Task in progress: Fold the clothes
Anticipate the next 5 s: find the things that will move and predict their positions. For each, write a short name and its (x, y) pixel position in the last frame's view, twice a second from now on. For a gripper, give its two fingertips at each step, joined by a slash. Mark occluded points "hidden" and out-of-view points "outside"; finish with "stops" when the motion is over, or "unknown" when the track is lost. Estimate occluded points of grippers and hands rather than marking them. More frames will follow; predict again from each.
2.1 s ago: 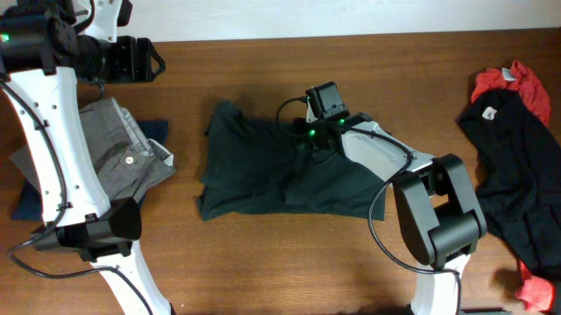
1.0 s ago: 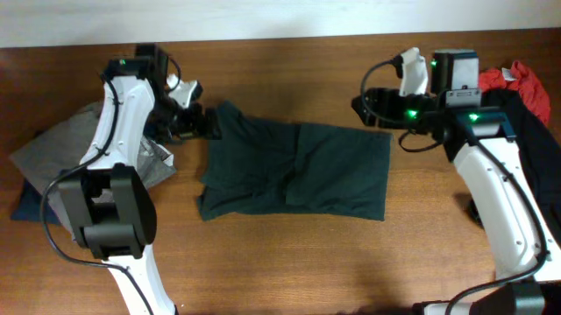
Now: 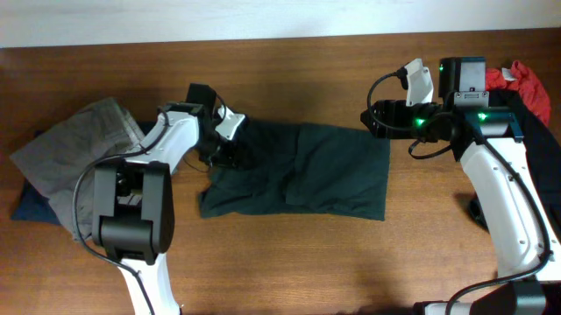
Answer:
dark green T-shirt: (293, 169) (264, 153) (260, 150) (265, 155) (265, 159) (265, 161) (269, 160) (278, 158) (278, 158) (278, 158) (286, 163)
robot's left gripper: (237, 163)/(252, 165) (214, 145)/(215, 146) (245, 120)/(247, 121) (266, 139)/(291, 156) (230, 107)/(261, 119) (186, 114)/(219, 114) (185, 113)/(218, 112) (185, 114)/(218, 114) (182, 116)/(217, 117) (145, 100)/(181, 96) (143, 97)/(181, 92)
robot's right gripper: (362, 118)/(387, 117) (362, 120)/(387, 120) (362, 120)/(387, 120) (362, 121)/(387, 121) (342, 132)/(367, 128) (273, 149)/(295, 136) (305, 126)/(305, 126) (330, 121)/(346, 120) (271, 182)/(288, 174) (256, 215)/(272, 190) (284, 207)/(284, 207)

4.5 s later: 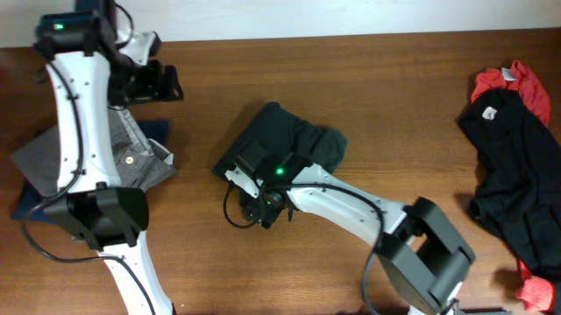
dark green T-shirt: (278, 158) (286, 163) (291, 166) (291, 166) (291, 166) (291, 167) (291, 168) (291, 168) stops
robot's left gripper: (145, 100)/(181, 96) (143, 97)/(181, 92) (143, 97)/(182, 92) (142, 97)/(183, 92) (142, 97)/(183, 92) (144, 96)/(181, 92) (132, 86)/(173, 84) (215, 136)/(248, 141) (229, 197)/(255, 201) (225, 201)/(251, 203) (210, 203)/(235, 202)
robot's right gripper: (256, 215)/(272, 190) (284, 207)/(284, 207) (310, 209)/(314, 203) (329, 200)/(343, 191) (335, 191)/(351, 187) (294, 186)/(294, 186) (304, 205)/(304, 204) (312, 183)/(323, 184) (301, 190)/(311, 192) (281, 202)/(282, 202) (316, 208)/(321, 209)

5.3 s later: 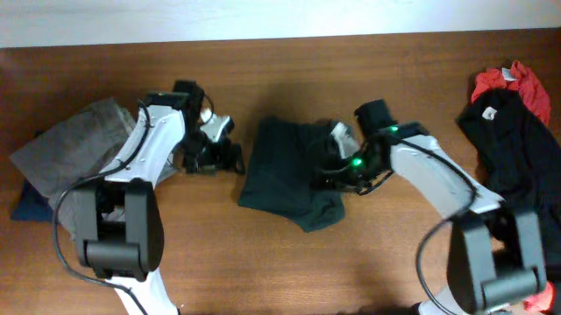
dark green T-shirt: (295, 172) (291, 172) (287, 172) (274, 171) (271, 171) (270, 170) (270, 170) (274, 173) (285, 175) (297, 178) (297, 178)
robot's left gripper: (216, 169)/(243, 168) (260, 147)/(282, 155) (251, 159)/(251, 159) (227, 154)/(242, 157) (231, 155)/(240, 157) (231, 156)/(231, 156) (220, 160)/(236, 162) (236, 157)/(259, 158) (270, 162)/(270, 162) (245, 162)/(266, 154) (247, 162)/(268, 156)
robot's right gripper: (315, 185)/(325, 186) (325, 169)/(336, 172) (335, 176)/(335, 176) (319, 154)/(339, 158) (309, 154)/(311, 155) (346, 149)/(347, 150) (332, 164)/(343, 169) (321, 176)/(332, 179) (321, 176)/(332, 179) (334, 174)/(337, 175) (316, 172)/(316, 172)

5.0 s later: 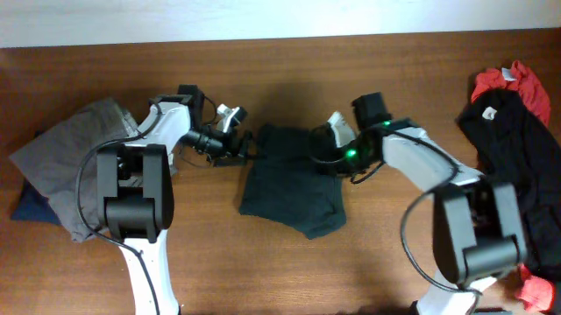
dark green T-shirt: (297, 178) (297, 181) (262, 160) (217, 133) (118, 146) (90, 157) (88, 157) (92, 161) stops
robot's left gripper: (247, 162)/(268, 156) (264, 166)/(289, 166) (283, 174)/(284, 174) (200, 127)/(203, 127) (87, 150)/(91, 148) (31, 195)/(59, 170) outside (86, 195)/(86, 195) (79, 185)/(87, 177) (95, 144)/(143, 153) (102, 164)/(161, 180)
robot's right gripper: (316, 172)/(316, 172) (312, 183)/(312, 183) (316, 190)/(316, 190) (342, 163)/(342, 163) (346, 152)/(347, 152) (347, 155)/(348, 155) (348, 155)/(348, 155) (348, 156)/(349, 156) (349, 146)/(351, 146) (359, 116)/(399, 101) (371, 128)/(421, 111)

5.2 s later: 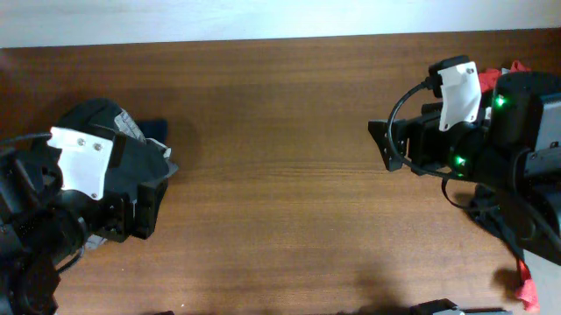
robot's left gripper: (102, 165)/(161, 180) (102, 165)/(161, 180) (101, 165)/(161, 181) (101, 165)/(161, 181) (101, 165)/(161, 181) (101, 165)/(161, 181) (101, 165)/(161, 181) (75, 116)/(143, 134) (119, 166)/(176, 181) (140, 187)/(192, 200) (152, 192)/(201, 204)
robot's right gripper: (370, 127)/(420, 110) (386, 120)/(441, 105) (415, 191)/(470, 187) (394, 212)/(440, 209) (386, 212)/(431, 208) stops

